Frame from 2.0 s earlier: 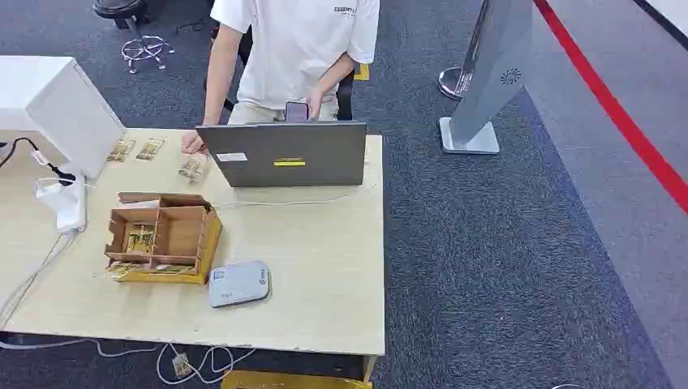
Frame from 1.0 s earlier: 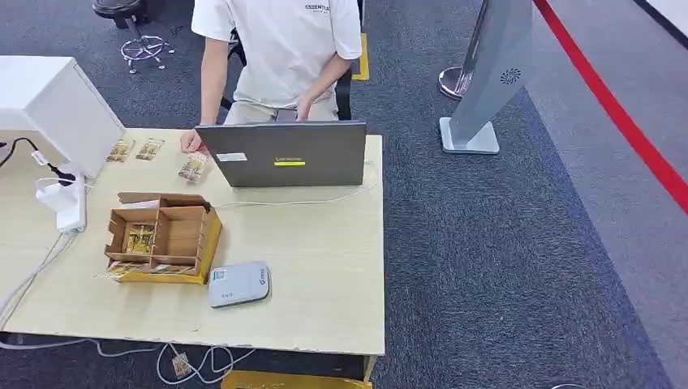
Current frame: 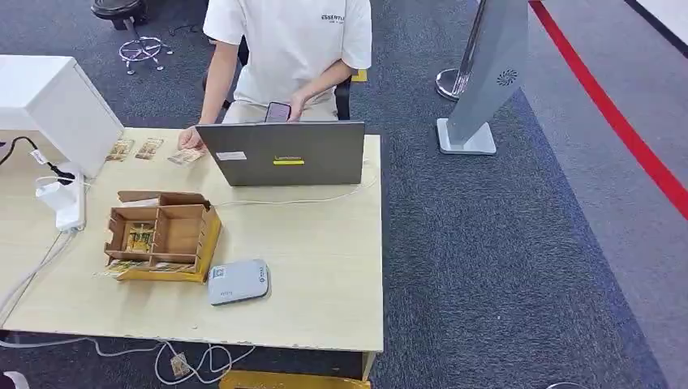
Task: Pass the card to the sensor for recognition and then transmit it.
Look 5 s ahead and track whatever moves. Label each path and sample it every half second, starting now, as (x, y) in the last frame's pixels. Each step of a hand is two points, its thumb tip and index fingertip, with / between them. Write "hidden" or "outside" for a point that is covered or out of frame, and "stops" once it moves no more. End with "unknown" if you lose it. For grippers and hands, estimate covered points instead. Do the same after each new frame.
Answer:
gold printed card: (186, 156) (132, 111) (133, 117) (135, 114) (138, 110) (152, 132) (180, 231) (190, 290) (204, 268) (221, 265) (201, 216)
dark smartphone: (277, 115) (282, 114) (277, 113) (275, 113) (275, 113) (275, 111) (276, 109) (275, 101) (276, 114) stops
left robot hand: outside (87, 119)/(18, 45) (122, 122)/(82, 48) (136, 117)/(120, 84) (131, 113)/(128, 101) (146, 137)/(144, 125) (174, 242)/(174, 228) (193, 298)/(196, 284) (203, 271)/(203, 258) (227, 268)/(229, 254) (202, 222)/(203, 207)
human hand on the left: (190, 146)/(183, 149) (131, 104)/(123, 112) (132, 108)/(122, 113) (141, 103)/(132, 106) (186, 98)/(179, 102) (231, 122)/(224, 126) (228, 122)/(220, 125) (224, 119)/(215, 124) (204, 116)/(197, 121) (205, 143)/(202, 149) (191, 133)/(189, 143)
human hand on the right: (291, 119)/(281, 122) (297, 118)/(286, 121) (292, 117)/(281, 121) (290, 117)/(279, 120) (290, 117)/(279, 120) (289, 116)/(279, 120) (288, 115)/(279, 118) (287, 98)/(277, 111) (288, 115)/(279, 119) stops

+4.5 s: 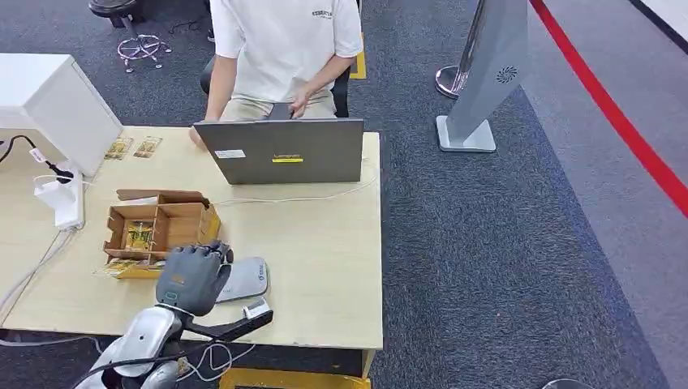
gold printed card: (221, 265) (201, 216) (180, 167) (159, 118) (159, 86) (173, 78) (208, 106) (196, 145) (201, 153) stops
left robot hand: (227, 268)/(229, 254) (202, 222)/(203, 207) (177, 176)/(177, 161) (153, 130)/(152, 115) (152, 79)/(151, 44) (156, 103)/(156, 52) (168, 238)/(169, 178) (143, 344)/(153, 276) (138, 323)/(142, 255) (152, 284)/(149, 222) (173, 283)/(174, 221)
human hand on the left: (205, 143)/(202, 149) (191, 133)/(189, 143) (177, 122)/(176, 137) (162, 112)/(163, 131) (159, 78)/(161, 93) (169, 69)/(171, 81) (200, 98)/(199, 105) (190, 141)/(187, 149) stops

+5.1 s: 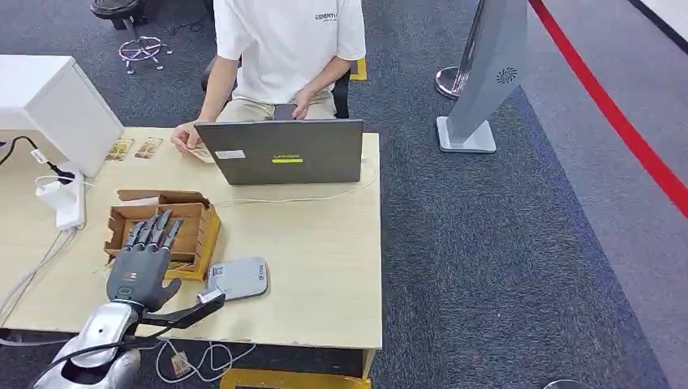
gold printed card: (171, 267) (171, 267) (171, 266) (172, 264) (176, 258) (168, 219) (150, 166) (155, 157) (160, 148) (152, 162) (160, 226)
left robot hand: (177, 283)/(179, 220) (176, 281)/(178, 222) (174, 279)/(176, 228) (174, 270)/(175, 248) (178, 262)/(180, 248) (175, 222)/(177, 210) (157, 167)/(154, 146) (147, 156)/(134, 110) (136, 144)/(114, 74) (92, 255)/(46, 212) outside
human hand on the left: (191, 144)/(184, 149) (192, 144)/(184, 149) (192, 144)/(185, 149) (192, 144)/(185, 149) (190, 144)/(183, 149) (179, 139)/(170, 144) (166, 134)/(156, 138) (166, 138)/(156, 143) (166, 142)/(156, 147) (142, 153)/(139, 161) (145, 220)/(140, 227)

